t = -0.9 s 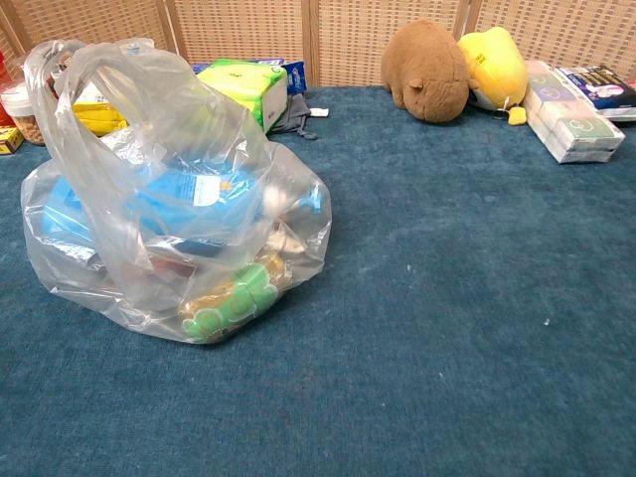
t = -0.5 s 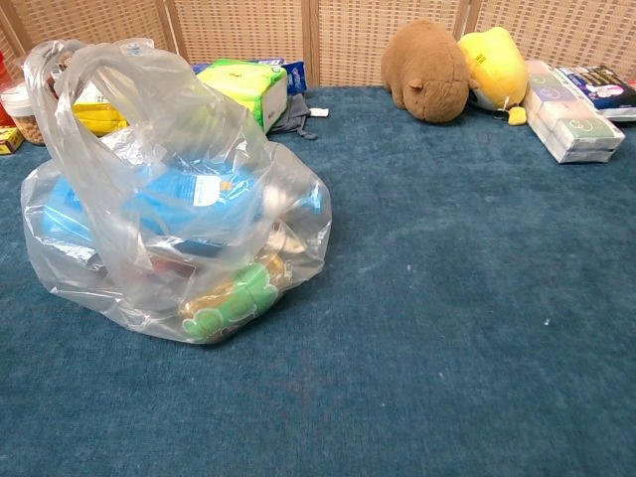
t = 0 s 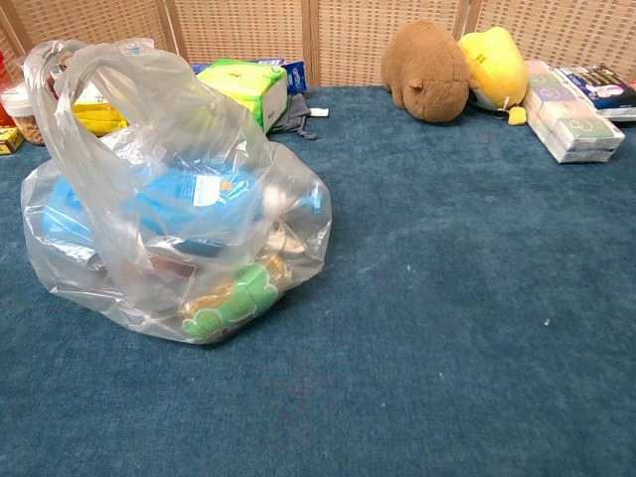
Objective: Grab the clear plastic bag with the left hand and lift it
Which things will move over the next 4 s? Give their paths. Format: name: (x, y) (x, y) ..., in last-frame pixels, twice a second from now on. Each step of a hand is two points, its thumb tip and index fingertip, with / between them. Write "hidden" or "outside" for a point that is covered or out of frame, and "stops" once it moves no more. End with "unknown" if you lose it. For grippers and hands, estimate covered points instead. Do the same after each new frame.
clear plastic bag of groceries: (169, 203) (169, 203) (169, 203) (169, 203) (170, 203) (174, 204) (172, 190) (162, 157) (154, 124)
left five-fingered robot hand: outside outside outside (0, 24)/(105, 97) (61, 17)/(160, 99) (115, 3)/(229, 74) (99, 0)/(241, 4) outside outside

